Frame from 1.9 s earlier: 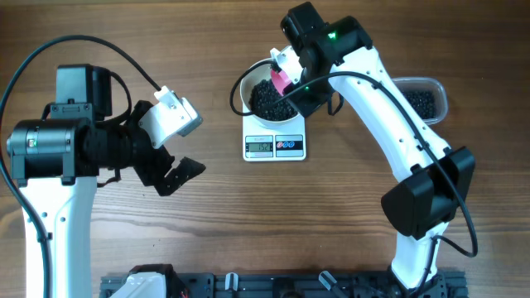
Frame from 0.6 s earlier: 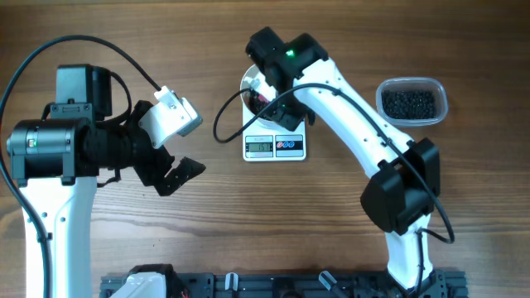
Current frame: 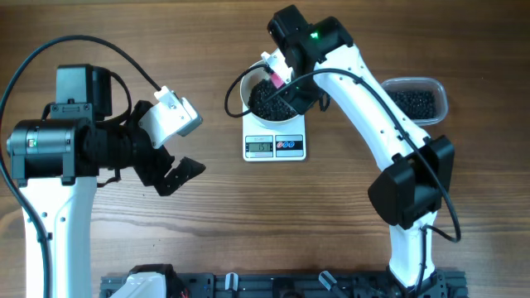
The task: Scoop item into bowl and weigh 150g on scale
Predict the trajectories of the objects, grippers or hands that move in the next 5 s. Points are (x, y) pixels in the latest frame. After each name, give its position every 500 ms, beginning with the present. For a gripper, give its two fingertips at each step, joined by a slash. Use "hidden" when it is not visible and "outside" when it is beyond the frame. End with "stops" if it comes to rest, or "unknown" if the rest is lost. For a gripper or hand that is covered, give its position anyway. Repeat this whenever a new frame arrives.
pink measuring scoop: (282, 83) (269, 89) (277, 83) (283, 78) hidden (268, 98) (265, 97) (272, 87) (282, 74) stops
robot's right gripper: (301, 101)/(302, 100) (287, 107)/(287, 107) (299, 97)/(300, 97) (296, 95)/(297, 94) (301, 97)/(301, 96) (293, 107)/(294, 107) (284, 116)/(284, 116) (299, 105)/(300, 105) (302, 95)/(302, 94) stops

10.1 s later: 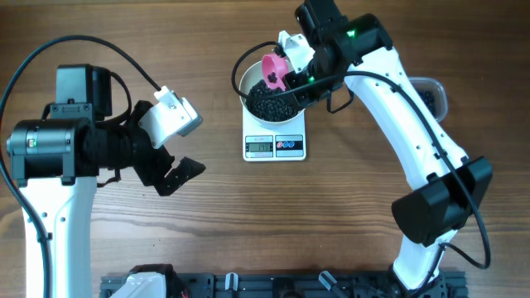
pink measuring scoop: (277, 74) (276, 73) (275, 71) (275, 70) (277, 70) (272, 69) (270, 69) (281, 71) (291, 70) (293, 71) (285, 72)
robot's right gripper: (292, 99)/(293, 98) (289, 96)/(289, 96) (289, 95)/(289, 95) (293, 95)/(293, 95) (291, 95)/(292, 95) (287, 96)/(288, 95) (281, 95)/(282, 94) (289, 95)/(289, 95) (301, 93)/(301, 93) (307, 101)/(308, 100) (302, 97)/(303, 97)

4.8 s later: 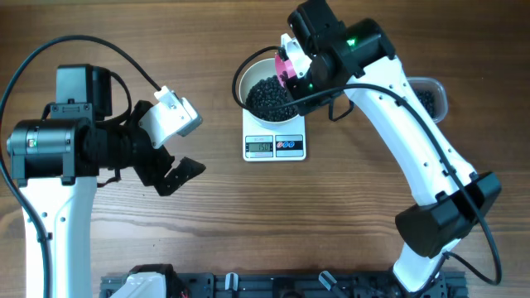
pink measuring scoop: (287, 73) (282, 71) (286, 73) (287, 74) (286, 76) (286, 77) (286, 78) (284, 79) (278, 81) (272, 83) (259, 60)
robot's right gripper: (303, 100)/(303, 100) (297, 98)/(298, 97) (301, 99)/(302, 99) (302, 100)/(302, 100) (300, 101)/(301, 101) (302, 103)/(302, 102) (302, 104)/(303, 104) (300, 105)/(301, 104) (300, 106)/(301, 105) (287, 108)/(287, 108) (276, 86)/(276, 85)

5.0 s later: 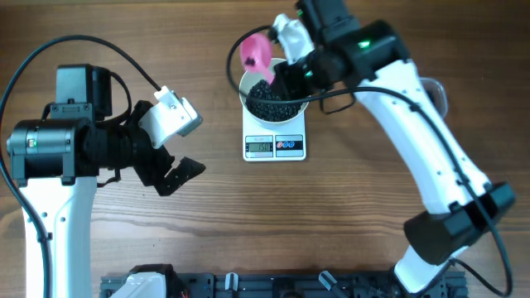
pink measuring scoop: (259, 60) (319, 60) (379, 61) (439, 61) hidden hidden hidden (423, 58) (462, 111) (402, 110) (362, 129)
robot's right gripper: (276, 86)/(276, 85) (338, 66)/(339, 66) (406, 88)/(407, 88) (438, 107)/(439, 107) (433, 116)/(434, 115) (441, 109)/(441, 109) (418, 101)/(418, 101) (409, 94)/(409, 94) (439, 151)/(440, 152) (383, 138)/(383, 138) (353, 151)/(353, 152)

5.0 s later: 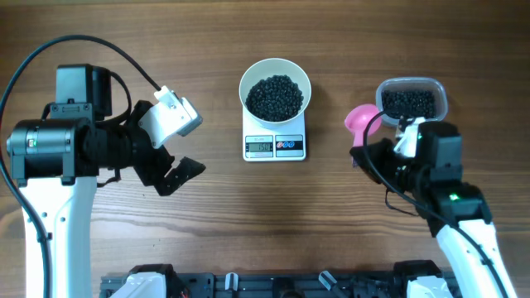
pink measuring scoop: (362, 129) (356, 148) (349, 156) (341, 164) (338, 167) stops
robot's right gripper: (353, 151)/(353, 152) (347, 170)/(348, 170) (343, 170)/(349, 180) (343, 162)/(360, 188) (352, 154)/(379, 174) (377, 113)/(409, 126) (380, 117)/(406, 137) (411, 144)/(456, 144) (402, 156)/(451, 148) (382, 152)/(431, 142) (371, 153)/(417, 144)

